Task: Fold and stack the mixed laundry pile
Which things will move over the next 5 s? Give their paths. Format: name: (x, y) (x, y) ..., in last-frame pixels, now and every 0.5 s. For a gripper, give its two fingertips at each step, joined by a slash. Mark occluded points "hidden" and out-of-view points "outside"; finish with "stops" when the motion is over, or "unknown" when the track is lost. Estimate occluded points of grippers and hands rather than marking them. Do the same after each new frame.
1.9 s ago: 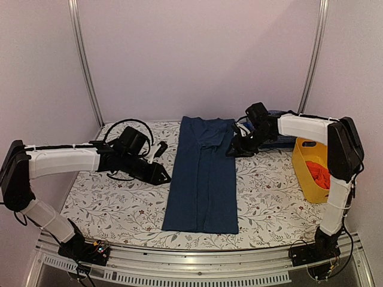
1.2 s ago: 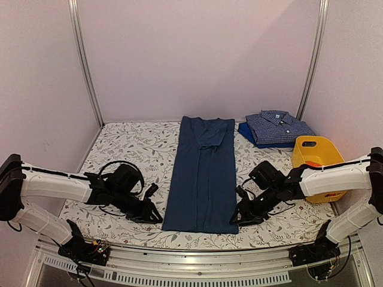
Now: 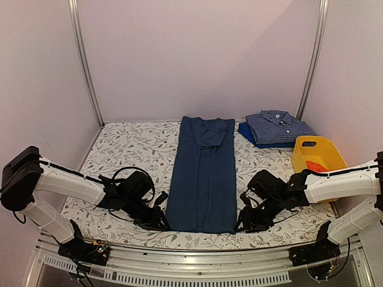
dark blue T-shirt: (203, 177) (203, 177) (204, 177) (204, 180) (204, 176) (205, 164) (205, 156) stops
robot's left gripper: (165, 230)/(169, 230) (164, 229)/(169, 229) (165, 231)/(169, 232) (167, 234)/(167, 234) (169, 227)/(169, 227) (177, 178)/(177, 178) (178, 151)/(178, 151) (180, 152)/(180, 152) (172, 145)/(181, 142) (178, 151)/(188, 147) (172, 140)/(180, 136)
robot's right gripper: (235, 231)/(245, 232) (228, 230)/(238, 231) (228, 236)/(230, 235) (230, 237)/(231, 237) (227, 230)/(228, 230) (231, 184)/(231, 184) (229, 151)/(229, 151) (228, 153)/(228, 153) (220, 143)/(230, 144) (217, 143)/(230, 148) (216, 140)/(229, 144)

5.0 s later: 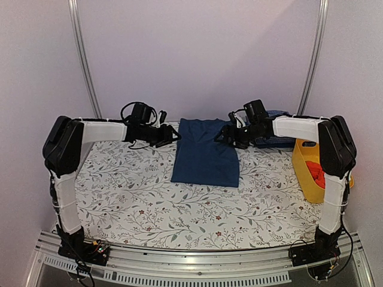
robot's left gripper: (172, 142)/(180, 138) (176, 141)/(182, 139) (180, 142)/(185, 140) (182, 143)/(182, 143) (178, 137)/(178, 137) (174, 135)/(174, 135) (175, 138)/(181, 136) (179, 146)/(184, 144) (178, 145)/(182, 143) (177, 145)/(181, 143) (174, 138)/(182, 134)
robot's right gripper: (215, 140)/(229, 145) (222, 146)/(235, 150) (222, 146)/(234, 149) (222, 145)/(233, 149) (221, 144)/(231, 147) (219, 144)/(228, 147) (220, 146)/(228, 150) (224, 143)/(231, 148) (231, 137)/(237, 144) (238, 132)/(243, 139) (241, 130)/(246, 136)

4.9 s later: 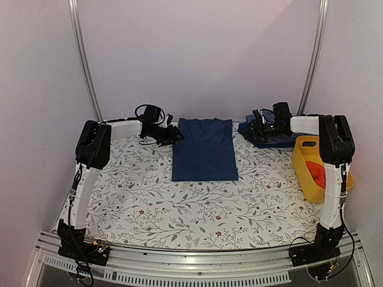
dark blue T-shirt: (205, 151) (205, 151) (205, 151) (205, 152) (205, 152) (204, 153) (203, 166) (203, 176) stops
robot's left gripper: (175, 141)/(183, 138) (162, 122)/(169, 118) (186, 162)/(191, 160) (177, 171)/(182, 170) (171, 172)/(177, 170) (174, 182)/(177, 181) (168, 200)/(168, 200) (157, 195)/(165, 193) (160, 187)/(169, 185) (159, 188)/(168, 186) (154, 194)/(163, 191)
robot's right gripper: (241, 132)/(245, 138) (235, 137)/(239, 141) (221, 159)/(224, 162) (230, 179)/(232, 182) (233, 167)/(239, 170) (229, 176)/(234, 178) (231, 200)/(233, 200) (239, 172)/(245, 175) (231, 166)/(238, 169) (235, 172)/(236, 172) (241, 162)/(251, 162)

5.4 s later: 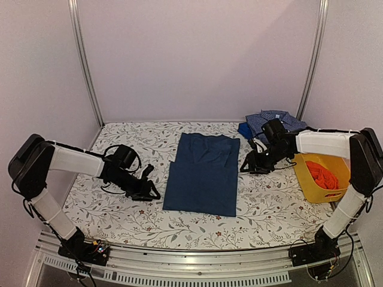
dark blue T-shirt: (203, 176) (203, 176) (202, 176) (202, 179) (201, 181) (202, 173) (204, 164) (204, 163) (204, 163) (204, 164) (204, 169)
robot's left gripper: (153, 200)/(160, 198) (161, 209)/(167, 208) (164, 209)/(166, 209) (161, 219)/(161, 219) (158, 193)/(158, 193) (166, 151)/(166, 151) (175, 140)/(175, 140) (163, 145)/(169, 142) (155, 134)/(162, 130) (179, 168)/(185, 166) (167, 183)/(173, 181)
robot's right gripper: (240, 171)/(249, 173) (229, 212)/(238, 215) (228, 216)/(233, 218) (232, 229)/(233, 229) (234, 217)/(234, 218) (239, 158)/(240, 158) (236, 145)/(237, 145) (235, 145)/(245, 149) (242, 130)/(251, 134) (208, 166)/(216, 170) (211, 182)/(219, 185)

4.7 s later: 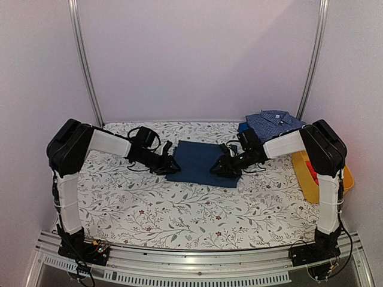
dark blue T-shirt: (203, 164) (204, 172) (204, 172) (202, 173) (194, 188) (191, 192) stops
robot's left gripper: (174, 173)/(180, 170) (158, 183)/(165, 180) (164, 187)/(169, 184) (167, 189)/(167, 189) (152, 216)/(154, 215) (153, 192)/(160, 189) (156, 200)/(164, 198) (160, 199)/(165, 198) (159, 189)/(169, 190) (186, 185)/(194, 194) (216, 206)/(221, 220)
robot's right gripper: (211, 174)/(218, 178) (221, 180)/(229, 184) (222, 194)/(231, 199) (220, 196)/(224, 197) (224, 229)/(230, 230) (225, 212)/(231, 214) (221, 212)/(225, 212) (225, 209)/(226, 209) (233, 220)/(239, 219) (217, 209)/(222, 210) (227, 211)/(234, 214)

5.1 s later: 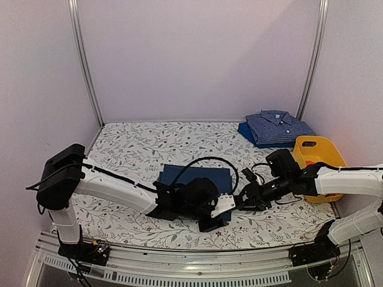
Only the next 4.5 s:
dark blue T-shirt: (193, 193) (193, 193) (193, 193) (194, 192) (194, 192) (194, 193) (194, 192) (206, 187) (241, 175) (271, 170)
robot's left gripper: (224, 211)/(227, 224) (230, 216)/(231, 224) (226, 217)/(226, 217) (231, 204)/(231, 204) (230, 205)/(230, 205) (229, 206)/(229, 206) (223, 195)/(227, 208) (173, 155)/(193, 166) (156, 163)/(176, 167) (153, 162)/(173, 165)
robot's right gripper: (232, 205)/(239, 209) (242, 209)/(253, 217) (238, 204)/(249, 215) (228, 194)/(238, 208) (219, 189)/(226, 201) (214, 188)/(219, 196) (213, 188)/(214, 189) (218, 178)/(219, 178) (250, 161)/(251, 162) (282, 150)/(284, 150)

